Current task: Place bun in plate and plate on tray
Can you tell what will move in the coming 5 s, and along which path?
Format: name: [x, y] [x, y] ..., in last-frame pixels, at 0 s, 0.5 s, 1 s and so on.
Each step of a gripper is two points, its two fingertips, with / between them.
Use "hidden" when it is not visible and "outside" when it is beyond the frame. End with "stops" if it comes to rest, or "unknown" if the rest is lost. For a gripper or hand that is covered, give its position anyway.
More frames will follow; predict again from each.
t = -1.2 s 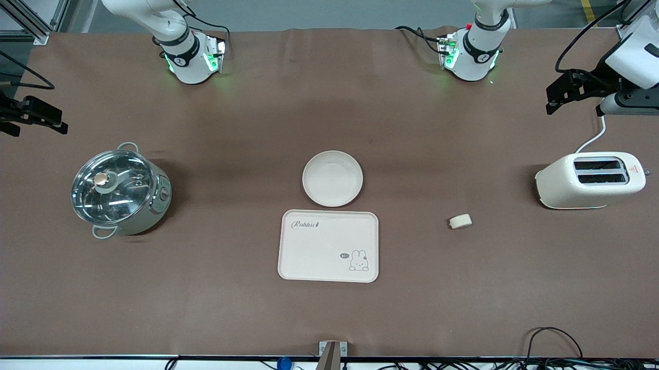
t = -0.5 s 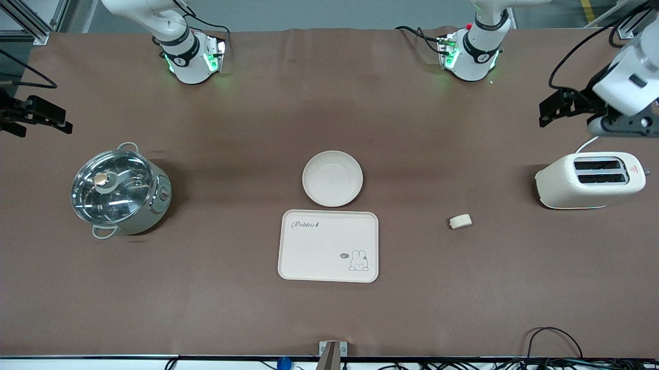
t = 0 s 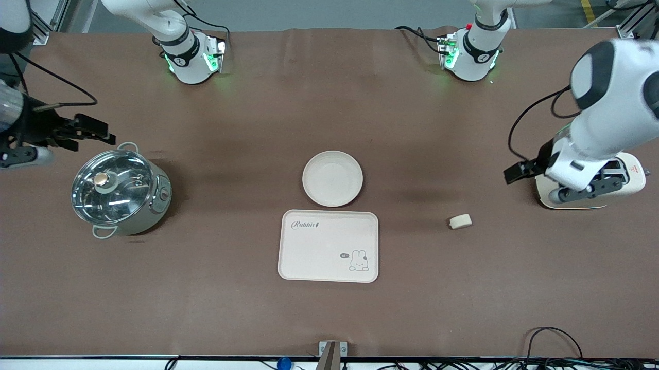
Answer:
small white bun: [460, 221] [460, 221] [460, 221] [460, 221] hidden hidden hidden hidden [342, 180] [341, 179] [339, 188]
robot's left gripper: [510, 180]/[543, 172] [471, 213]/[496, 199] [457, 228]/[479, 215] [454, 226]/[471, 216] [435, 220]/[442, 215] [373, 197]/[381, 191] [336, 177]/[344, 171] [331, 188]/[348, 175] [354, 213]/[375, 195] [451, 218]/[481, 203] [525, 175]/[569, 167]
robot's right gripper: [79, 147]/[113, 141] [156, 172]/[184, 165] [244, 179]/[267, 176] [280, 177]/[302, 176] [284, 174]/[307, 172] [286, 172]/[308, 170] [288, 173]/[310, 171] [292, 173]/[312, 171] [296, 176]/[312, 176] [308, 176]/[309, 176] [311, 185]/[311, 185]

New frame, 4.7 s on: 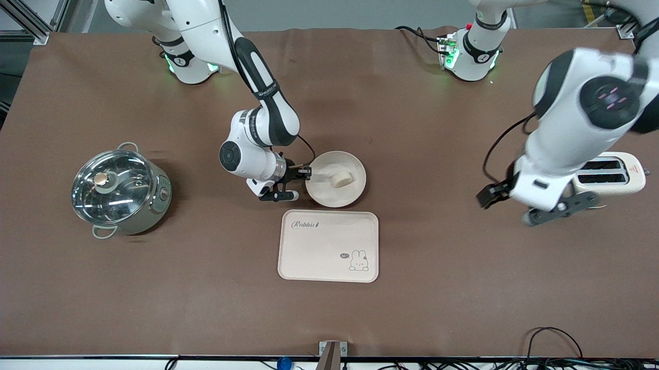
small white bun: [341, 179] [338, 194] [337, 214] [337, 228] [333, 235] stops
round cream plate: [336, 179] [333, 196] [333, 218] [332, 232] [328, 238] stops
robot's left gripper: [485, 205]/[521, 193] [536, 154]/[582, 149] [558, 119]/[604, 118] [552, 118]/[597, 117] [548, 121]/[593, 121] [547, 122]/[592, 122] [547, 122]/[592, 122] [547, 123]/[592, 122] [545, 123]/[590, 123] stops
robot's right gripper: [307, 177]/[308, 177] [309, 193]/[310, 193] [298, 216]/[299, 216] [303, 228]/[303, 228] [295, 235]/[296, 235] [296, 235]/[298, 235] [290, 238]/[308, 239] [263, 244]/[290, 245] [169, 212]/[195, 211] [55, 134]/[96, 131] [8, 110]/[56, 109]

